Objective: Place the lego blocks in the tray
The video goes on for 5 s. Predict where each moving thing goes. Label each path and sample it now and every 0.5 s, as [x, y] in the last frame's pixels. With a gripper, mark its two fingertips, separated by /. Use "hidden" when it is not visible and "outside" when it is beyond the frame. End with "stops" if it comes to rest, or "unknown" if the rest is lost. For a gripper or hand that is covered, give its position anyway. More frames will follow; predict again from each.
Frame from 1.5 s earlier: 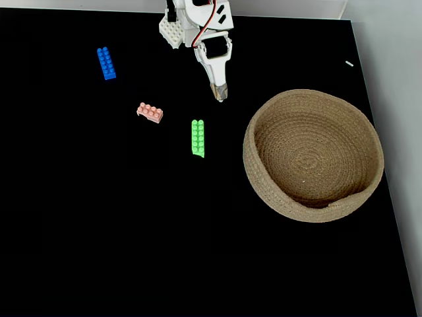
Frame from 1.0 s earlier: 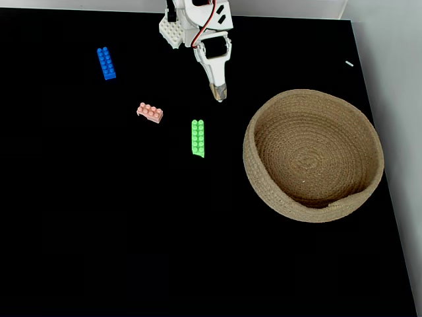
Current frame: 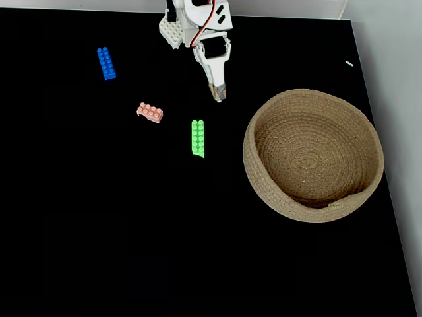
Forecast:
green lego block: [198, 138] [198, 138] [198, 138] [198, 138] [198, 138] [196, 138] [189, 138] [187, 134] [226, 101] [297, 103] [299, 117]
white robot gripper: [221, 99]/[218, 100] [218, 104]/[205, 101] [215, 109]/[192, 102] [212, 115]/[181, 105] [210, 127]/[175, 118] [207, 133]/[174, 126] [199, 137]/[174, 130] [198, 131]/[181, 125] [240, 100]/[221, 92] [311, 102]/[296, 94] [321, 119]/[303, 105]

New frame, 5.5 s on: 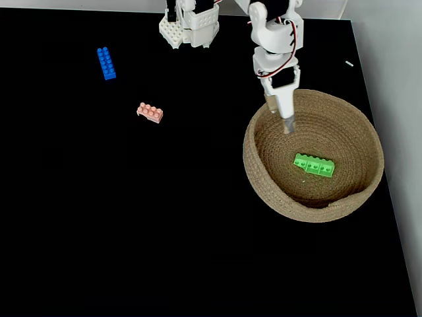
pink lego block: [150, 112] [150, 112] [150, 112] [150, 112] [150, 112] [149, 113] [166, 106] [270, 92] [295, 106] [296, 124] [300, 135]
white robot gripper: [289, 133]/[274, 112] [212, 123]/[219, 101] [148, 117]/[173, 94] [139, 122]/[163, 102] [141, 124]/[162, 104] [144, 122]/[157, 108] [162, 115]/[173, 102] [276, 98]/[272, 90] [299, 113]/[292, 99] [266, 130]/[265, 108] [194, 136]/[203, 114]

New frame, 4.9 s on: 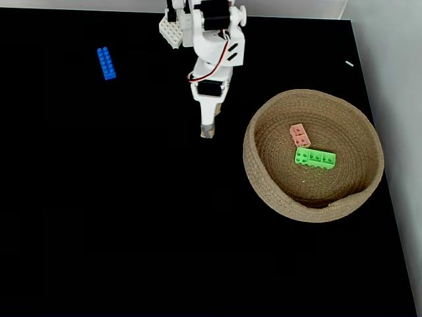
blue lego block: [106, 63] [106, 63] [106, 63] [106, 63] [106, 63] [106, 63] [106, 63] [105, 60] [182, 97] [261, 119] [282, 159]
white robot gripper: [207, 137]/[215, 115] [143, 132]/[157, 109] [98, 98]/[139, 83] [91, 62]/[136, 54] [80, 58]/[119, 52] [80, 66]/[119, 58] [94, 68]/[115, 64] [95, 66]/[113, 59] [179, 105]/[187, 92] [263, 129]/[260, 113] [298, 150]/[288, 129]

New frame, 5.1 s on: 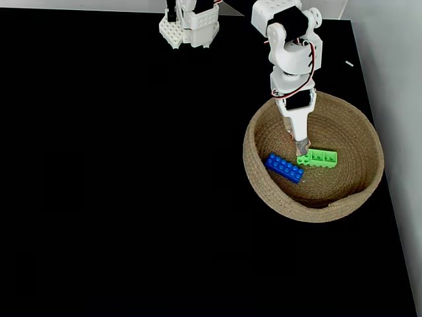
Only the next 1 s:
white robot gripper: [303, 155]/[291, 133] [251, 112]/[245, 100] [216, 95]/[212, 92]

